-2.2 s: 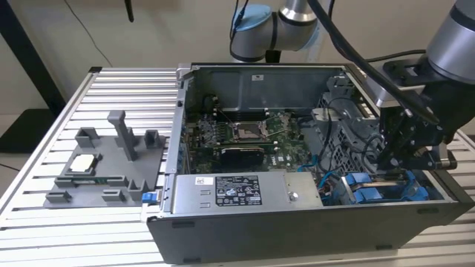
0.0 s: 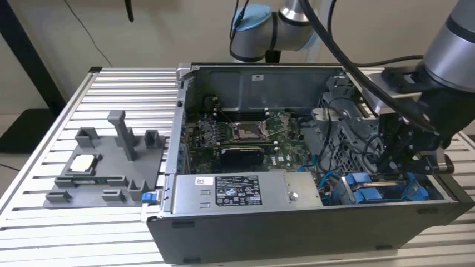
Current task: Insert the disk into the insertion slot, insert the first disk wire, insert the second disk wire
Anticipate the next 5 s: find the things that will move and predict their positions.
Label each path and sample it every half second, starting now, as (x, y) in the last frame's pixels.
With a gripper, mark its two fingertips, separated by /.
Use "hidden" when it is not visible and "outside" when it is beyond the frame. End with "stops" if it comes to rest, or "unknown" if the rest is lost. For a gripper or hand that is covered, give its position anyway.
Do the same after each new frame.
gripper: (384, 166)/(386, 169) (385, 167)/(387, 170) (386, 168)/(387, 171) (386, 168)/(388, 171) (386, 169)/(388, 172) (384, 171)/(386, 174) (386, 165)/(390, 172) (390, 159)/(395, 167) (393, 156)/(398, 164) (397, 151)/(402, 159) (399, 148)/(405, 156)

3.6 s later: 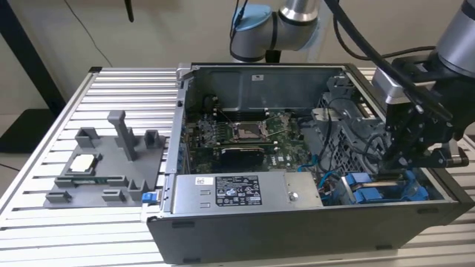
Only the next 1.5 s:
gripper: (391, 159)/(395, 166) (394, 155)/(399, 163) (398, 150)/(403, 158) (399, 148)/(405, 156)

